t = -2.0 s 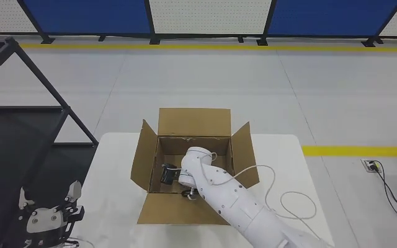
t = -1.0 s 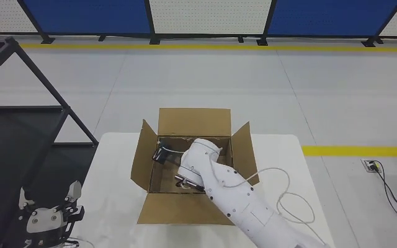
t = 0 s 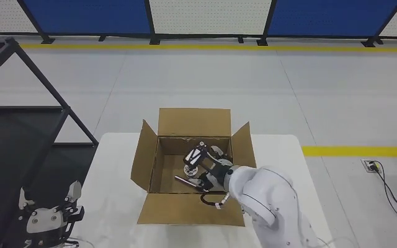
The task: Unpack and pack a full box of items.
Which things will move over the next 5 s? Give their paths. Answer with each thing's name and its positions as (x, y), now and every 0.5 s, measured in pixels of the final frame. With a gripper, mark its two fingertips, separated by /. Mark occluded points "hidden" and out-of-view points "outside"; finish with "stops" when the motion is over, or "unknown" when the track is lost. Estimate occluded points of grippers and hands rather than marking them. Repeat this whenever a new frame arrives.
purple and white spray can: hidden (239, 201) (239, 201) (239, 201) (239, 201) (239, 201) (239, 201) (238, 201) (243, 206) (252, 219) (255, 222)
robot's right gripper: (189, 183)/(216, 149) (259, 198)/(294, 172) (258, 231)/(286, 215) (244, 227)/(274, 212) (234, 224)/(262, 217) (222, 219)/(252, 212) (222, 212)/(250, 208) (232, 207)/(243, 206) (239, 215)/(249, 213) (253, 230)/(263, 225) (245, 238)/(271, 222)

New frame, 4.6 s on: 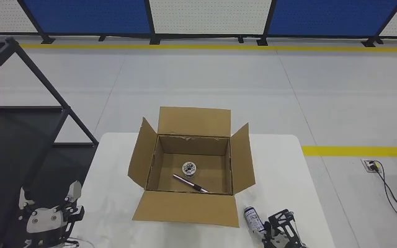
purple and white spray can: (254, 222) (255, 222) (255, 223) (255, 223) (256, 223) (263, 213) (262, 187) (227, 176) (204, 168) (194, 157) (203, 160)
robot's right gripper: (253, 232)/(264, 227) (242, 238)/(270, 221) (241, 232)/(268, 218) (252, 224)/(259, 220) (249, 226)/(260, 220) (253, 220)/(264, 215) (264, 190)/(278, 184) (200, 181)/(215, 172) (201, 181)/(216, 172) (182, 163)/(196, 157) (193, 160)/(206, 157)

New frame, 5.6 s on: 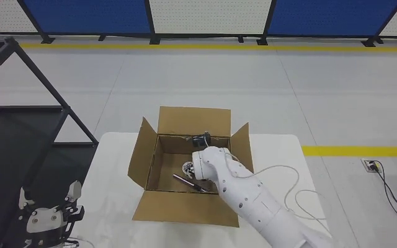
robot's left gripper: (81, 182)/(21, 189) (81, 182)/(21, 189) (81, 182)/(21, 189) (81, 182)/(21, 189) (81, 182)/(21, 189) (79, 181)/(18, 188) (82, 176)/(21, 181) (110, 164)/(59, 155) (137, 164)/(96, 147) (156, 171)/(125, 148) (158, 173)/(131, 149)
robot's right gripper: (202, 169)/(214, 167) (199, 170)/(215, 167) (187, 160)/(216, 156) (179, 148)/(215, 142) (224, 128)/(248, 131) (243, 128)/(263, 142) (236, 139)/(253, 155) (203, 145)/(220, 156) (181, 146)/(204, 157) (178, 150)/(202, 161) (177, 148)/(198, 161)

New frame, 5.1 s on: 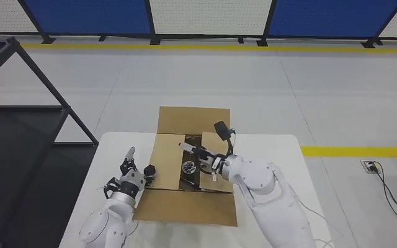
cardboard box: (189, 167) (189, 167) (189, 167) (189, 166) (189, 167) (189, 167) (189, 165) (190, 159) stops
robot's left gripper: (158, 173)/(132, 149) (157, 173)/(131, 149) (156, 170)/(126, 147) (147, 162)/(104, 144) (112, 162)/(53, 154) (121, 162)/(65, 152) (121, 157)/(64, 148) (112, 155)/(53, 149) (90, 156)/(27, 157) (95, 152)/(37, 149) (118, 146)/(70, 130)
robot's right gripper: (180, 143)/(198, 158) (192, 138)/(207, 156) (189, 143)/(208, 161) (190, 144)/(209, 161) (200, 147)/(213, 160) (252, 183)/(253, 186) (242, 228)/(250, 218) (217, 224)/(223, 209) (196, 161)/(211, 168) (193, 146)/(211, 159) (188, 149)/(209, 161)

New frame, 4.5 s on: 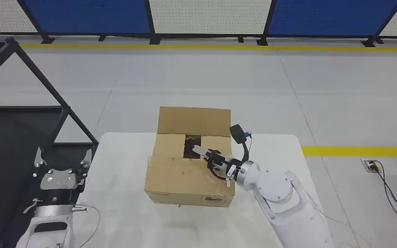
robot's left gripper: (95, 152)/(37, 149) (118, 146)/(70, 130) (108, 141)/(59, 130) (112, 139)/(63, 127) (108, 140)/(59, 130) (109, 140)/(60, 130) (114, 137)/(67, 122) (119, 140)/(76, 124) (133, 137)/(102, 112) (147, 141)/(127, 111) (146, 125)/(116, 98)
robot's right gripper: (193, 146)/(211, 159) (188, 149)/(209, 161) (177, 145)/(201, 156) (172, 145)/(197, 156) (167, 148)/(193, 157) (167, 157)/(194, 164) (171, 164)/(197, 169) (176, 153)/(198, 163) (176, 154)/(198, 163) (181, 157)/(202, 166) (179, 156)/(200, 166)

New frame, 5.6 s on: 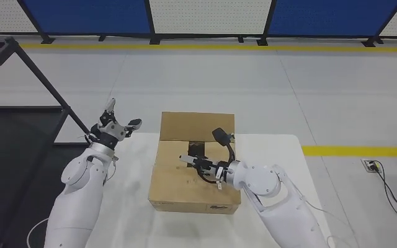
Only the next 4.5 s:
cardboard box: (195, 165) (195, 165) (195, 165) (195, 165) (195, 165) (197, 174) (201, 177) (205, 179) stops
robot's left gripper: (140, 122)/(111, 98) (140, 125)/(131, 105) (149, 127)/(157, 116) (152, 127)/(160, 115) (160, 132)/(171, 120) (159, 131)/(162, 122) (161, 137)/(158, 131) (172, 153)/(170, 149) (175, 155)/(174, 151) (174, 154)/(174, 151)
robot's right gripper: (180, 156)/(200, 166) (181, 157)/(201, 167) (185, 158)/(205, 168) (186, 158)/(206, 169) (186, 159)/(206, 170) (184, 159)/(205, 170) (185, 159)/(205, 169) (207, 152)/(222, 165) (228, 146)/(239, 162) (240, 149)/(252, 167)

